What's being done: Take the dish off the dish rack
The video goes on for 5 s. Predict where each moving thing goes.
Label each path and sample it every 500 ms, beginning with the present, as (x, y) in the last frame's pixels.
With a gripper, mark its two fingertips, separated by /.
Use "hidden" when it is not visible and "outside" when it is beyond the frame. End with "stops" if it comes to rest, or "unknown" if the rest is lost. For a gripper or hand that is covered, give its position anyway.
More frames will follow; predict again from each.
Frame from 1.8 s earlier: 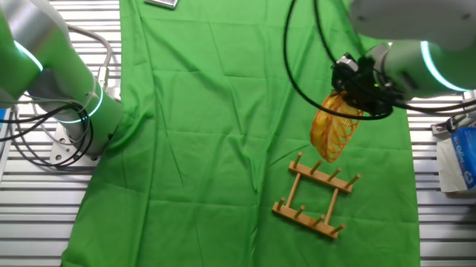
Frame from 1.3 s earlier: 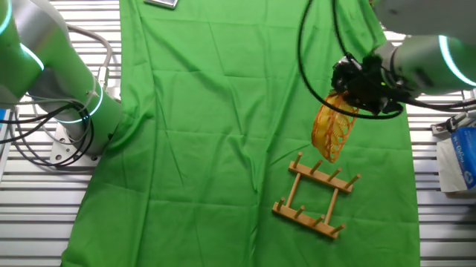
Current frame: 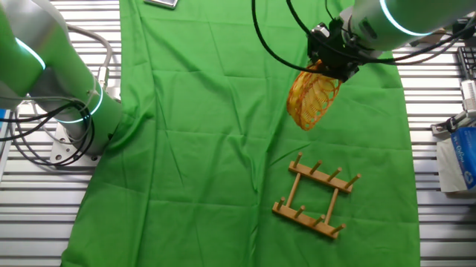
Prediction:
orange wicker basket dish: (314, 95) (313, 94) (315, 92) (313, 83) (324, 81) stops
gripper: (312, 65)/(314, 67) (311, 65)/(312, 67) (312, 64)/(313, 66) (309, 55)/(311, 57) (323, 54)/(324, 56) (317, 54)/(319, 56) (320, 54)/(321, 56) stops

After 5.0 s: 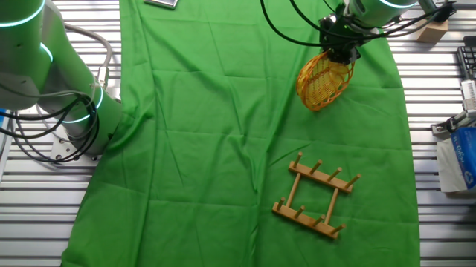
orange wicker basket dish: (325, 79) (324, 80) (324, 81) (325, 81) (327, 79) (329, 80) (328, 80) (323, 80) (312, 75) stops
gripper: (323, 55)/(324, 56) (323, 56)/(324, 57) (321, 57)/(322, 59) (321, 57)/(323, 59) (320, 57)/(323, 60) (319, 56)/(323, 62) (319, 56)/(323, 62) (316, 54)/(323, 64) (311, 56)/(320, 68) (315, 66)/(320, 73) (315, 73)/(315, 73)

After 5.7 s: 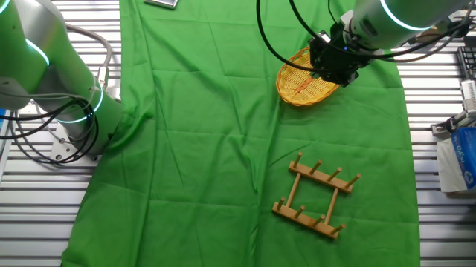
gripper: (314, 75)/(314, 75) (314, 75)/(314, 75) (313, 75)/(313, 75) (314, 75)/(314, 75) (313, 80)/(313, 80) (315, 92)/(315, 92) (311, 102)/(311, 102) stops

